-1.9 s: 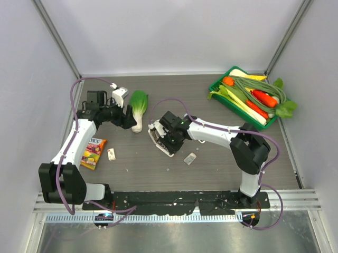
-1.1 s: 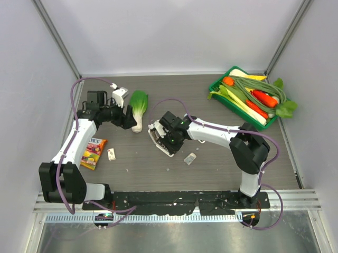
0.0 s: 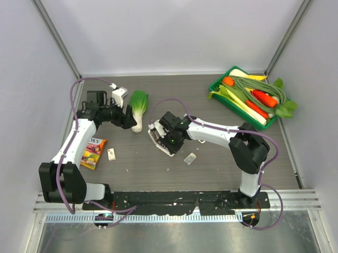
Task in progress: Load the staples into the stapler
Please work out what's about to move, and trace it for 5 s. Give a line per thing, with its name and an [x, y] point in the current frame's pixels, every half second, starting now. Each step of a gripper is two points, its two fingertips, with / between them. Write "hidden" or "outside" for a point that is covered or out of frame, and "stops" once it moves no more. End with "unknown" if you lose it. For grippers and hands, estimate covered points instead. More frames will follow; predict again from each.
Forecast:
robot's left gripper: [127, 118]/[137, 123] [127, 118]/[137, 123] [128, 119]/[137, 124] [134, 121]/[141, 124] [145, 125]/[150, 128] [147, 125]/[151, 128] [147, 125]/[151, 127] [147, 125]/[152, 127] [149, 126]/[153, 128] [153, 128]/[157, 130] [153, 128]/[158, 129]

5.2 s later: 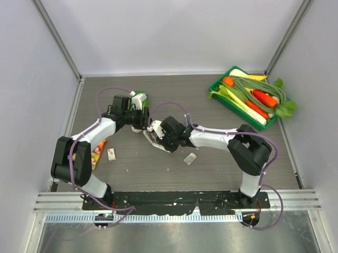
robot's left gripper: [153, 127]/[157, 128] [157, 121]/[160, 119] [158, 120]/[161, 117] [155, 116]/[158, 114] [156, 112]/[158, 111] [174, 95]/[176, 94] [183, 102]/[185, 101] [187, 104]/[189, 102] [189, 104]/[191, 103] [191, 110]/[193, 109] [194, 117]/[195, 116]
robot's right gripper: [167, 148]/[168, 146] [167, 145]/[169, 142] [167, 144]/[169, 141] [166, 147]/[169, 141] [173, 141]/[176, 133] [196, 138]/[200, 131] [198, 138]/[202, 131] [200, 138]/[204, 132] [200, 139]/[204, 134] stops

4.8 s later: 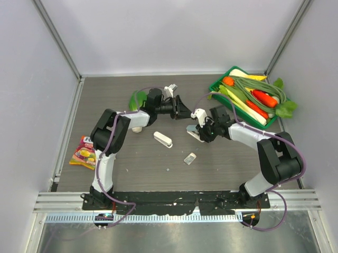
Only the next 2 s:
robot's left gripper: [193, 116]/[194, 114] [190, 116]/[192, 114] [171, 103]/[173, 102] [128, 94]/[143, 100] [84, 104]/[109, 109]
robot's right gripper: [201, 139]/[203, 136] [200, 139]/[203, 136] [200, 139]/[206, 130] [211, 118]/[225, 107] [234, 94]/[256, 88]

